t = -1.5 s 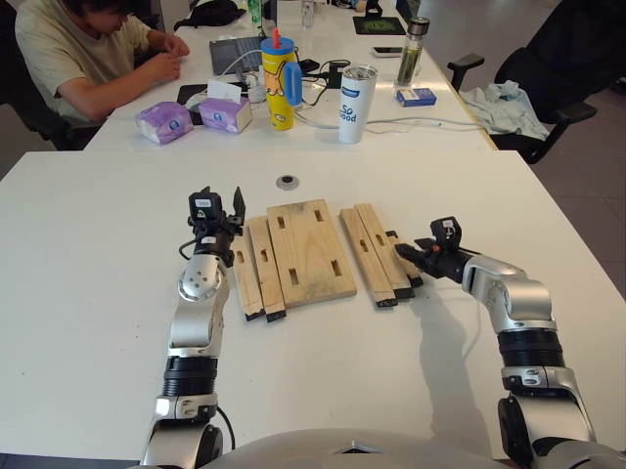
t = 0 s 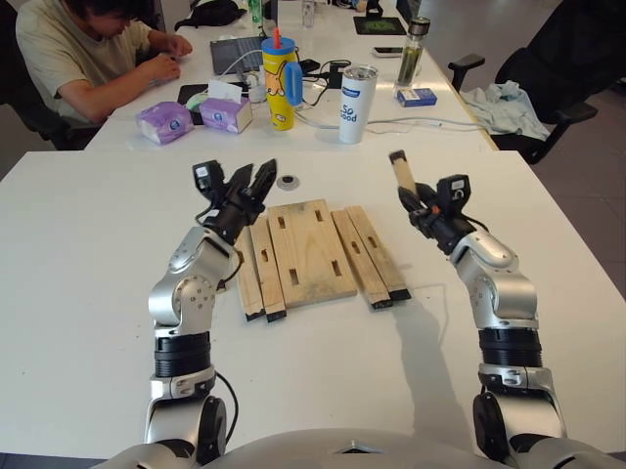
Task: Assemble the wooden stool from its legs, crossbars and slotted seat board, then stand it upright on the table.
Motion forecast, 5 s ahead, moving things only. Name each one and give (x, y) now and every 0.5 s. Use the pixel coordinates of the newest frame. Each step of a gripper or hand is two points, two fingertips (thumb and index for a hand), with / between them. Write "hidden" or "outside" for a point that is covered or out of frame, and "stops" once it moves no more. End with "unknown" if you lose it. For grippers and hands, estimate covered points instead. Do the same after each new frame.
long wooden leg: (267, 268) (267, 268) (267, 268) (267, 268) (267, 268) (267, 268) (266, 268) (260, 268) (253, 268) stops
long wooden leg: (245, 269) (245, 269) (245, 269) (245, 269) (245, 269) (245, 269) (243, 269) (237, 269) (230, 269) (225, 269) (225, 269)
short black-tipped wooden crossbar: (408, 187) (369, 181) (346, 183) (345, 184) (321, 187) (240, 214) (243, 241) (241, 239) (239, 236) stops
left gripper: (251, 163)/(275, 159) (308, 149)/(320, 144) (328, 146)/(334, 142) (328, 150)/(324, 143) (299, 154)/(293, 148) (216, 193)/(209, 189) (222, 220)/(217, 215) (226, 218)/(225, 213) (230, 216)/(233, 211) (231, 206)/(238, 202) (215, 169)/(230, 165)
right gripper: (399, 188)/(417, 184) (360, 186)/(377, 177) (336, 190)/(353, 177) (335, 191)/(351, 177) (338, 196)/(356, 178) (359, 202)/(380, 189) (352, 208)/(371, 195) (349, 211)/(368, 198) (346, 214)/(365, 201) (343, 216)/(361, 204) (340, 218)/(359, 205)

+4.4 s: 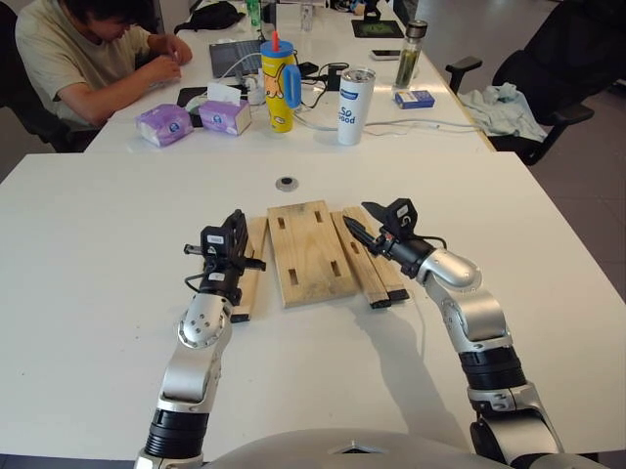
long wooden leg: (248, 268) (248, 268) (248, 268) (250, 269) (258, 277) (265, 284) stops
short black-tipped wooden crossbar: (238, 234) (238, 233) (238, 232) (239, 233) (245, 242) (251, 250) (253, 252) (257, 254) stops
left gripper: (234, 214)/(240, 209) (218, 177)/(231, 172) (202, 139)/(223, 135) (194, 115)/(220, 112) (213, 146)/(241, 143) (233, 176)/(261, 175) (231, 177)/(260, 176) (240, 180)/(269, 180) (248, 184)/(277, 184) (252, 188)/(281, 189) (230, 116)/(265, 113)
right gripper: (343, 216)/(362, 203) (340, 218)/(359, 205) (337, 219)/(356, 207) (334, 221)/(353, 208) (332, 222)/(350, 209) (330, 224)/(347, 210) (288, 300)/(298, 278) (263, 333)/(270, 308) (258, 332)/(265, 308) (258, 327)/(266, 304) (256, 324)/(265, 301)

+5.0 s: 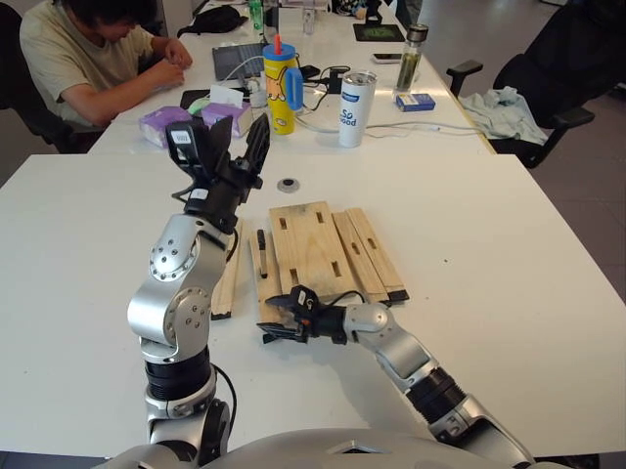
long wooden leg: (267, 284) (238, 292) (239, 285) (241, 278) (241, 278) (240, 279) (238, 280) (238, 280) (238, 280) (219, 277) (206, 242)
long wooden leg: (225, 269) (168, 283) (131, 296) (101, 307) stops
short black-tipped wooden crossbar: (262, 254) (217, 270) (222, 262) (226, 255) (224, 255) (223, 255) (222, 254) (222, 254) (222, 254) (202, 252) (187, 215)
short black-tipped wooden crossbar: hidden (141, 294) (109, 315) (83, 332) stops
left gripper: (230, 116)/(265, 113) (250, 229)/(282, 230) (183, 161)/(221, 160) (129, 114)/(171, 111) (126, 152)/(168, 148) (142, 200)/(180, 197) (169, 255)/(203, 253) (217, 277)/(257, 279) (223, 290)/(252, 290) (204, 293)/(225, 295) (190, 262)/(212, 262)
right gripper: (256, 324)/(265, 301) (255, 317)/(265, 294) (259, 311)/(269, 289) (263, 309)/(273, 288) (267, 320)/(276, 304) (276, 305)/(288, 293) (291, 273)/(304, 265) (319, 248)/(333, 244) (317, 240)/(331, 237) (327, 267)/(342, 260) (321, 277)/(337, 268)

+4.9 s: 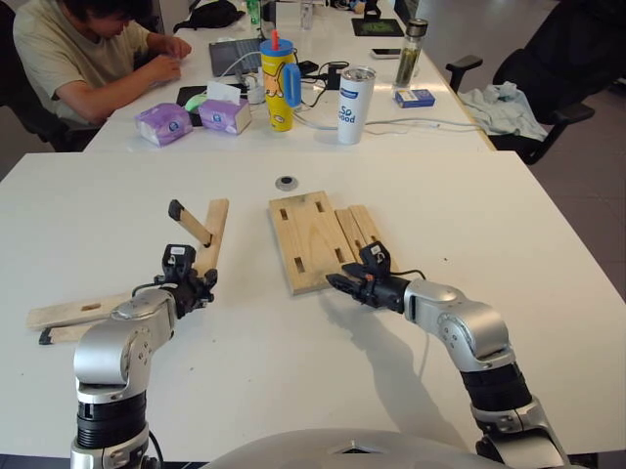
slotted wooden seat board: (315, 241) (315, 241) (315, 241) (300, 248) stops
long wooden leg: (208, 250) (199, 208) (204, 205) (198, 198) (263, 163) (297, 181) (332, 200) (340, 202) (342, 201) (401, 188) (378, 203)
short black-tipped wooden crossbar: (191, 223) (174, 186) (179, 184) (169, 178) (217, 132) (247, 144) (278, 156) (288, 159) (292, 159) (351, 157) (330, 187)
left gripper: (192, 269)/(213, 270) (183, 234)/(205, 233) (190, 232)/(212, 231) (184, 226)/(208, 225) (235, 190)/(260, 197) (261, 208)/(281, 220) (286, 226)/(302, 243) (290, 226)/(301, 242) (288, 222)/(294, 235) (263, 255)/(287, 276) (289, 258)/(305, 300)
right gripper: (327, 277)/(342, 267) (300, 280)/(315, 272) (320, 266)/(336, 258) (301, 277)/(317, 271) (348, 178)/(362, 177) (354, 162)/(355, 168) (361, 146)/(349, 159) (364, 146)/(353, 157) (366, 150)/(360, 157) (419, 145)/(414, 145) (382, 170)/(380, 161)

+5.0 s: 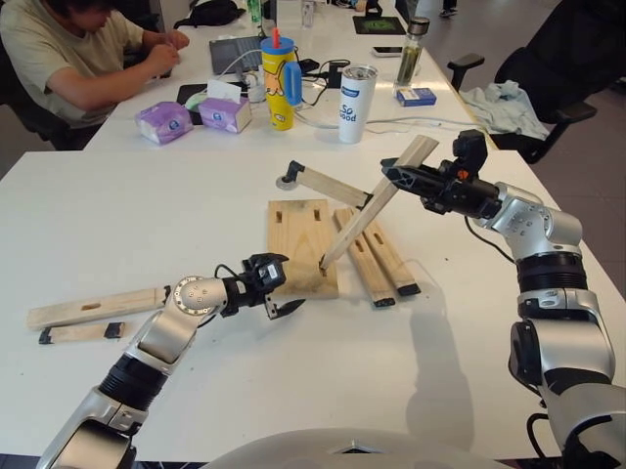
slotted wooden seat board: (300, 248) (300, 248) (299, 247) (301, 247) (303, 247) (303, 242) (301, 238) (300, 235) (293, 238) stops
long wooden leg: (378, 203) (363, 212) (347, 219) (347, 228) (346, 231) (343, 228) (341, 223) (338, 220) (333, 222) stops
long wooden leg: (364, 257) (364, 257) (364, 257) (364, 257) (364, 257) (364, 257) (364, 257) (364, 257) (363, 246) (371, 190) (344, 121)
short black-tipped wooden crossbar: (330, 187) (316, 202) (298, 224) (296, 234) (295, 238) (294, 232) (294, 226) (292, 223) (285, 227) stops
left gripper: (289, 258)/(305, 300) (290, 257)/(302, 300) (291, 257)/(301, 300) (290, 257)/(300, 300) (291, 257)/(303, 299) (288, 253)/(305, 292) (284, 250)/(304, 286) (281, 250)/(302, 283) (267, 262)/(294, 294) (257, 249)/(282, 275) (254, 167)/(251, 161)
right gripper: (382, 170)/(380, 161) (362, 185)/(362, 173) (338, 208)/(335, 189) (337, 226)/(334, 202) (332, 237)/(330, 210) (369, 242)/(374, 214) (376, 256)/(392, 237) (357, 273)/(382, 266) (359, 263)/(383, 259) (375, 201)/(396, 205) (387, 162)/(383, 177)
human hand on the left: (171, 51)/(178, 53) (115, 101)/(121, 107) (104, 111)/(110, 118) (110, 104)/(117, 110) (147, 70)/(154, 75) (167, 65)/(174, 70) (172, 67)/(179, 71) (172, 67)/(179, 71) (167, 68)/(174, 71) stops
human hand on the right: (171, 42)/(178, 48) (126, 87)/(129, 94) (116, 96)/(119, 104) (120, 91)/(124, 98) (158, 54)/(164, 60) (179, 49)/(186, 57) (184, 52)/(190, 61) (181, 53)/(187, 61) stops

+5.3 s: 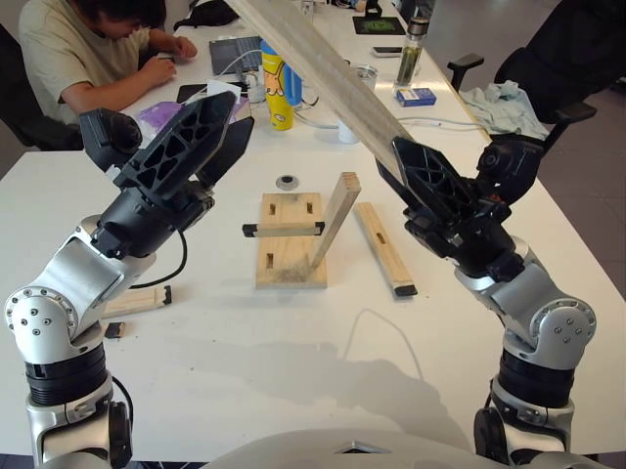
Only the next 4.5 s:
long wooden leg: (333, 224) (333, 224) (333, 224) (333, 224) (333, 224) (337, 221) (353, 209) stops
long wooden leg: (328, 80) (281, 136) (258, 169) (235, 201) (208, 223) (184, 228) (199, 228) (216, 228) (233, 229) (244, 227)
short black-tipped wooden crossbar: (284, 230) (284, 230) (284, 230) (284, 230) (284, 230) (288, 228) (305, 222) stops
left gripper: (251, 118)/(233, 93) (273, 89)/(262, 54) (239, 134)/(237, 106) (206, 178)/(211, 159) (176, 204)/(185, 195) (160, 203)/(168, 205) (177, 206)/(187, 210) (197, 207)/(208, 217) (216, 209)/(228, 224) (227, 206)/(242, 226)
right gripper: (394, 139)/(376, 159) (361, 195)/(357, 212) (353, 228)/(350, 232) (345, 261)/(343, 253) (317, 280)/(322, 266) (275, 277)/(297, 266) (299, 264)/(322, 254) (299, 271)/(321, 257) (299, 278)/(319, 259) (296, 283)/(316, 260)

